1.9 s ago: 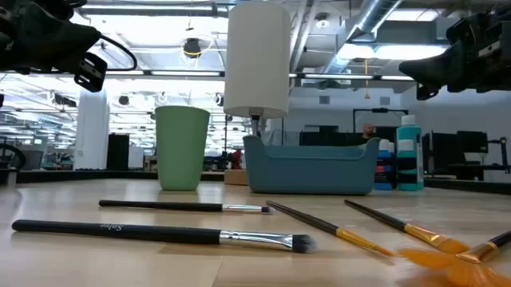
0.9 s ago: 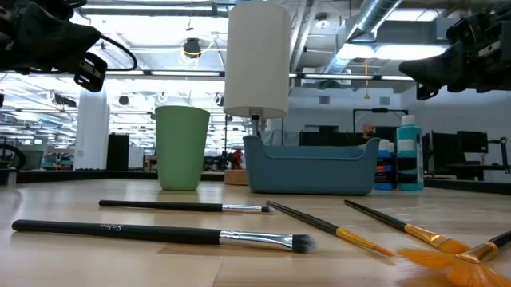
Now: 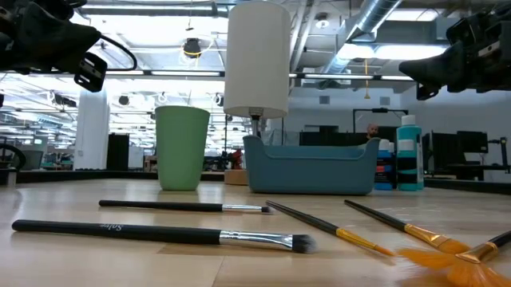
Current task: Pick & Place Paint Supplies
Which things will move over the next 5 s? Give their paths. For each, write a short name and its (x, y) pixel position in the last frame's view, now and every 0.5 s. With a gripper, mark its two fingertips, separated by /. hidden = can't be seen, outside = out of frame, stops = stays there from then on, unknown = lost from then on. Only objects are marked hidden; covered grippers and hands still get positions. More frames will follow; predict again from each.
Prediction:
robot's right gripper: (400, 68)/(400, 68) (403, 65)/(403, 65) (397, 52)/(397, 52) (388, 45)/(389, 55) (355, 53)/(364, 61) (373, 79)/(388, 79) (396, 91)/(414, 90) (370, 106)/(383, 107) (371, 138)/(382, 137) (369, 142)/(379, 141) (370, 151)/(380, 150)

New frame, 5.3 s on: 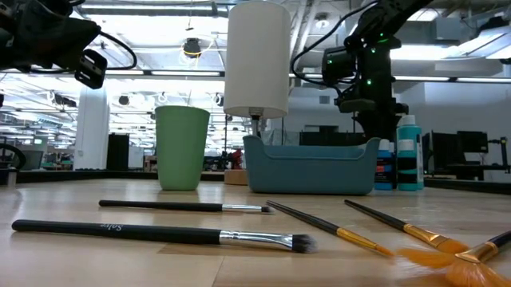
small blue paint bottle: (384, 165) (384, 165) (384, 165) (384, 165) (383, 165) (381, 165) (379, 165) (372, 157) (356, 138) (321, 87) (296, 85)
robot's right gripper: (372, 151)/(379, 150) (372, 151)/(381, 150) (373, 151)/(382, 150) (385, 160)/(393, 159) (379, 160)/(385, 160) (372, 160)/(383, 159) (369, 160)/(377, 159) (367, 158)/(375, 157) (349, 119)/(355, 121) (316, 66)/(322, 72) (293, 83)/(299, 90)

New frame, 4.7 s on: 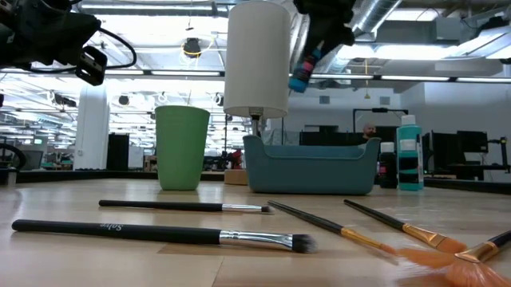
small blue paint bottle: (307, 67) (289, 97) (276, 124) (276, 141) (273, 156) (270, 158) stops
robot's left gripper: (96, 24)/(95, 24) (96, 24)/(95, 23) (97, 25)/(96, 24) (99, 30)/(98, 30) (101, 37)/(100, 36) (101, 37)/(100, 36) (101, 33)/(100, 33) (101, 32)/(100, 31) stops
robot's right gripper: (303, 57)/(308, 64) (281, 93)/(287, 99) (272, 113)/(278, 118) (271, 132)/(277, 136) (265, 146)/(271, 149) (260, 146)/(267, 149) (259, 146)/(267, 149) (261, 136)/(270, 141) (306, 101)/(311, 106) (388, 83)/(397, 84) (467, 96)/(485, 99)

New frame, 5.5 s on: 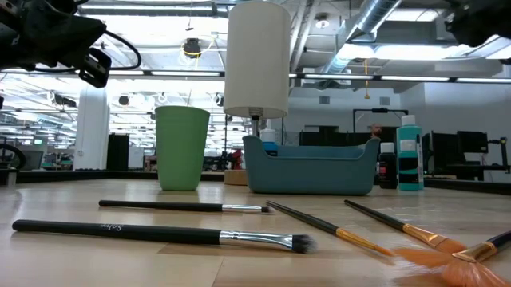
small red paint bottle: hidden hidden hidden hidden (509, 136) (445, 111) (350, 98) (299, 125) (282, 133) (277, 132) (274, 137)
robot's left gripper: (102, 28)/(101, 27) (102, 26)/(101, 26) (102, 25)/(101, 24) (102, 23)/(101, 22) (102, 21)/(101, 20) (102, 19)/(101, 18) (102, 19)/(101, 18) (102, 18)/(101, 17) stops
robot's right gripper: outside outside outside outside outside (428, 70)/(435, 76) (339, 77)/(344, 82) (302, 113)/(306, 117) (283, 112)/(288, 116) (276, 110)/(281, 115) (275, 118)/(281, 123)

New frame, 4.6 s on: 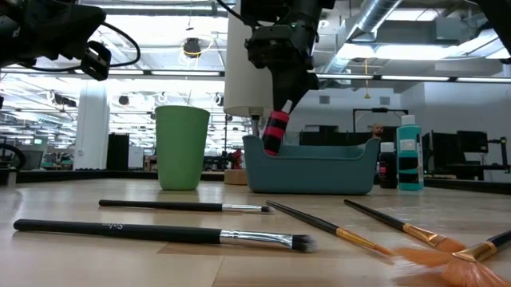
small red paint bottle: (275, 132) (274, 138) (277, 153) (274, 157) (267, 158) stops
robot's right gripper: (278, 111)/(283, 116) (274, 117)/(279, 122) (274, 135)/(281, 138) (274, 135)/(280, 139) (267, 133)/(275, 138) (266, 132)/(274, 138) (288, 113)/(295, 118) (350, 77)/(359, 77) (386, 86)/(400, 85) (376, 115)/(387, 113) (372, 127)/(377, 127)

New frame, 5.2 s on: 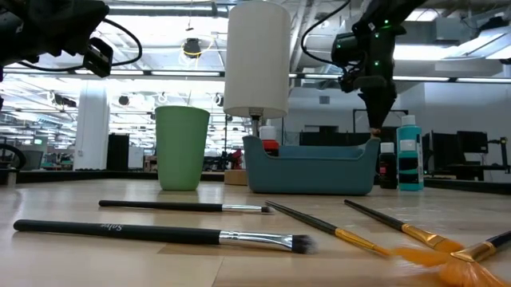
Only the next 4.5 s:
small black paint bottle: (388, 166) (388, 166) (388, 166) (388, 166) (388, 166) (388, 165) (382, 156) (352, 114) (322, 72) (303, 46)
robot's right gripper: (370, 128)/(374, 129) (384, 144)/(387, 144) (382, 145)/(384, 145) (379, 145)/(381, 145) (384, 155)/(387, 154) (380, 154)/(382, 153) (371, 142)/(373, 142) (338, 90)/(340, 92) (319, 46)/(320, 52) (298, 49)/(300, 57)

